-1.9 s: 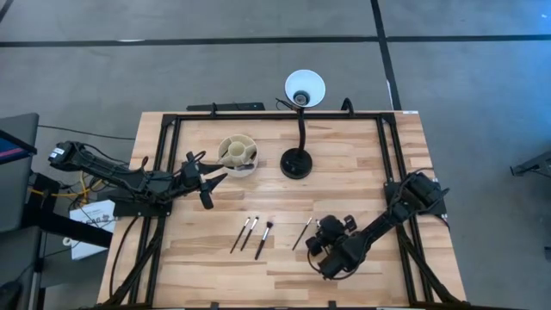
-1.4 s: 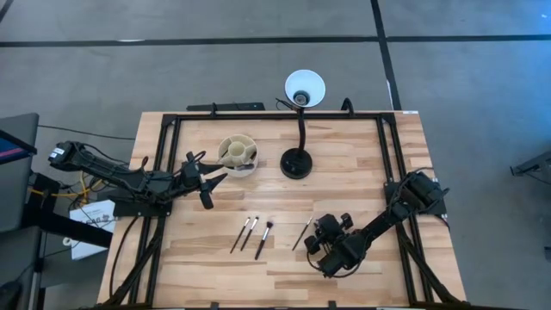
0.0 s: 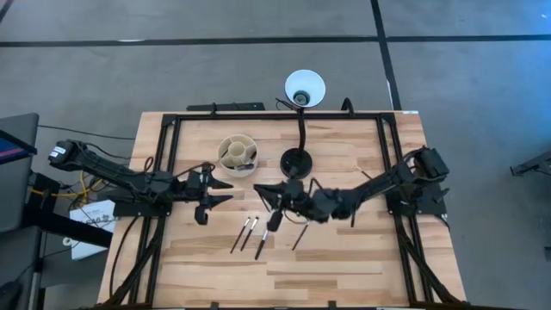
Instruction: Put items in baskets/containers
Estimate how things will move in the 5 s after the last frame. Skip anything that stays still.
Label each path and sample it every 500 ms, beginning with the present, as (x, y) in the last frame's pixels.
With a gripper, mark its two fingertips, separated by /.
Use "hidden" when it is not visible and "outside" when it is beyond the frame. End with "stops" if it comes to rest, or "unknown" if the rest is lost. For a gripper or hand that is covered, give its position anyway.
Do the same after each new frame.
thin black makeup brush: (263, 199) (254, 183) (236, 177) (235, 175) (234, 160) (237, 149) (242, 148) stops
robot's left gripper: (233, 187)/(233, 195) (235, 174)/(235, 182) (238, 170)/(238, 179) (238, 172)/(238, 174) (236, 158)/(236, 159) (238, 142)/(239, 143) (242, 144)/(244, 147) (240, 141)/(243, 149) (239, 152)/(241, 160) stops
robot's right gripper: (255, 184)/(255, 184) (249, 168)/(249, 168) (227, 167)/(227, 167) (226, 167)/(226, 167) (235, 162)/(238, 155) (238, 178)/(242, 168) (241, 196)/(244, 186) (277, 201)/(285, 187) (349, 179)/(359, 175) (360, 169)/(369, 165) (364, 168)/(372, 166)

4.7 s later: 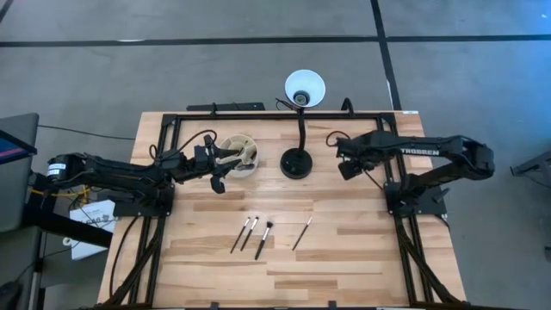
thin pale-tipped makeup brush: (370, 177) (370, 177) (370, 177) (360, 181) (337, 192) (320, 203) (309, 209) (309, 210) (308, 210) (304, 209) (280, 205)
robot's left gripper: (240, 152)/(241, 159) (240, 152)/(241, 160) (240, 152)/(241, 160) (240, 152)/(241, 160) (240, 153)/(242, 160) (241, 159)/(242, 166) (242, 169)/(243, 177) (243, 170)/(243, 178) (243, 170)/(243, 178) (245, 190)/(243, 197) (252, 207)/(251, 214)
robot's right gripper: (358, 169)/(367, 165) (361, 169)/(367, 167) (359, 169)/(365, 168) (355, 171)/(357, 170) (326, 180)/(327, 179) (307, 188)/(310, 186) (300, 210)/(305, 203) (300, 203)/(306, 197) (301, 205)/(305, 201) (296, 204)/(296, 204) (272, 200)/(272, 200)

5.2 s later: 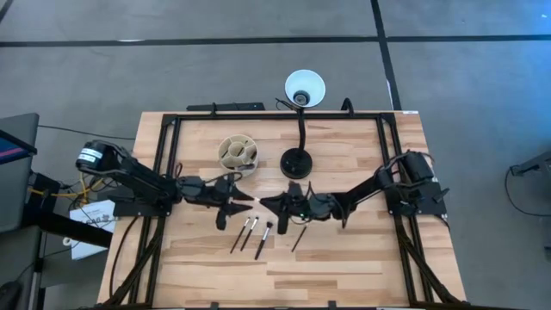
thin pale-tipped makeup brush: (271, 203) (260, 199) (258, 196) (257, 191) (256, 189) (243, 158) stops
robot's left gripper: (254, 200)/(253, 208) (245, 189)/(243, 197) (246, 187)/(245, 195) (246, 187)/(246, 187) (245, 184)/(245, 184) (235, 153)/(235, 153) (238, 155)/(240, 157) (242, 161)/(245, 168) (245, 175)/(246, 183) (246, 191)/(245, 199) (246, 189)/(245, 196)
robot's right gripper: (260, 201)/(260, 200) (247, 196)/(247, 196) (247, 193)/(247, 192) (246, 190)/(247, 189) (252, 193)/(254, 186) (260, 206)/(263, 196) (262, 205)/(265, 195) (264, 215)/(266, 203) (286, 210)/(284, 197) (285, 221)/(281, 211) (305, 213)/(299, 205)

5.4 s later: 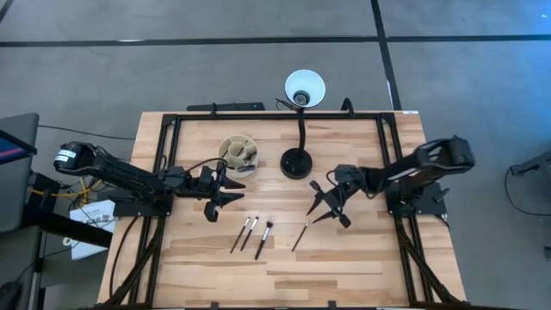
slim fine-tipped makeup brush: (302, 233) (302, 233) (303, 234) (302, 235) (296, 233) (287, 233) (276, 230) (264, 224) (257, 221) (256, 218) (252, 203)
thick black makeup brush: (263, 240) (263, 240) (263, 240) (263, 240) (263, 240) (263, 240) (258, 237) (251, 233) stops
robot's left gripper: (245, 187)/(244, 195) (245, 187)/(244, 194) (245, 179)/(244, 187) (245, 175)/(244, 182) (245, 175)/(244, 182) (257, 192)/(255, 199) (263, 220)/(262, 226) (262, 221)/(261, 227) (261, 222)/(260, 227) (261, 218)/(261, 219) (262, 199)/(262, 200)
robot's right gripper: (311, 222)/(306, 216) (304, 228)/(300, 223) (306, 229)/(302, 224) (303, 230)/(300, 227) (303, 231)/(299, 227) (294, 229)/(293, 229) (274, 226)/(274, 226) (265, 224)/(264, 223) (261, 218)/(260, 217) (260, 216)/(258, 211) (277, 197)/(274, 189)

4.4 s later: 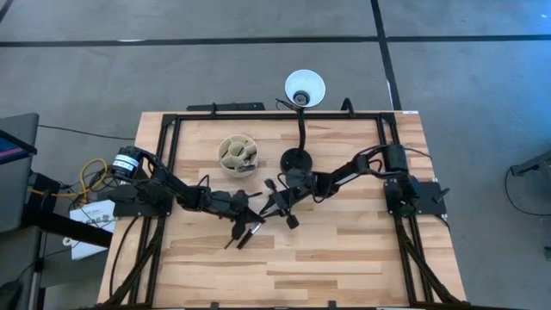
slim fine-tipped makeup brush: (257, 220) (253, 206) (250, 197) (250, 194) (251, 192) (252, 187) (256, 163) (250, 161) stops
robot's left gripper: (261, 219)/(261, 220) (264, 203)/(264, 204) (257, 195)/(257, 196) (257, 193)/(257, 194) (257, 191)/(257, 193) (257, 189)/(258, 194) (256, 182)/(257, 190) (256, 183)/(257, 190) (256, 187)/(257, 195) (247, 218)/(248, 225) (243, 225)/(245, 231)
robot's right gripper: (261, 219)/(259, 216) (275, 196)/(272, 187) (259, 195)/(257, 187) (258, 191)/(257, 183) (258, 187)/(257, 186) (257, 188)/(257, 187) (263, 158)/(263, 158) (250, 156)/(251, 155) (249, 160)/(251, 155) (255, 166)/(259, 155) (261, 170)/(265, 160)

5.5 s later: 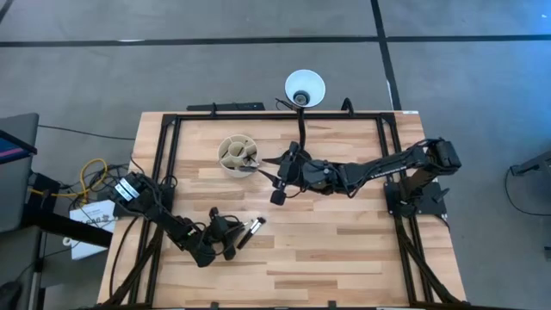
small silver-banded makeup brush: (238, 232) (235, 220) (234, 210) (234, 204) (236, 200) (237, 199) (237, 199) (246, 179) (253, 163) stops
robot's left gripper: (242, 223)/(244, 228) (241, 217)/(241, 218) (239, 204)/(240, 205) (239, 200)/(239, 201) (243, 196)/(243, 196) (243, 195)/(243, 196) (243, 194)/(243, 196) (240, 189)/(243, 196) stops
robot's right gripper: (259, 170)/(262, 161) (256, 188)/(257, 179) (251, 199)/(250, 192) (248, 200)/(247, 194) (246, 198)/(246, 193) (247, 194)/(247, 193) (247, 194)/(247, 194) (251, 185)/(251, 185) (262, 149)/(262, 149) (270, 148)/(270, 148) (266, 155)/(267, 151)

